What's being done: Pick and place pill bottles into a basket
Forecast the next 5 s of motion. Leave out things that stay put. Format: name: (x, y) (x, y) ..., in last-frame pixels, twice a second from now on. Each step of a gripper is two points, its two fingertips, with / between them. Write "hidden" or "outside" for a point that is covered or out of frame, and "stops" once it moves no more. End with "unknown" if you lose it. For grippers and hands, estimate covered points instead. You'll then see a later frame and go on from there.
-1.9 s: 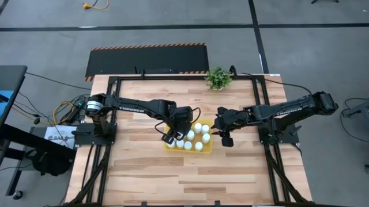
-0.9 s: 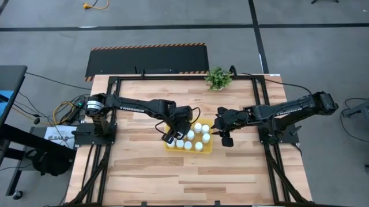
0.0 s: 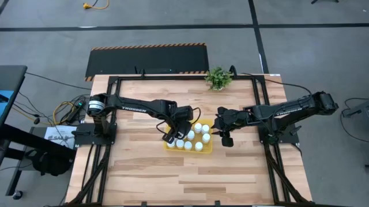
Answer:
robot's left gripper: (185, 130)/(181, 135) (185, 132)/(181, 137) (185, 131)/(181, 137) (184, 127)/(180, 134) (174, 111)/(172, 119) (171, 112)/(169, 120) (153, 120)/(150, 128) (144, 121)/(141, 129) stops
robot's right gripper: (212, 134)/(211, 129) (212, 134)/(211, 129) (212, 134)/(211, 129) (211, 133)/(210, 129) (205, 127)/(205, 122) (222, 120)/(221, 115) (237, 130)/(235, 125) (237, 136)/(235, 131) (236, 138)/(234, 133) (235, 138)/(233, 134) (236, 142)/(234, 137)

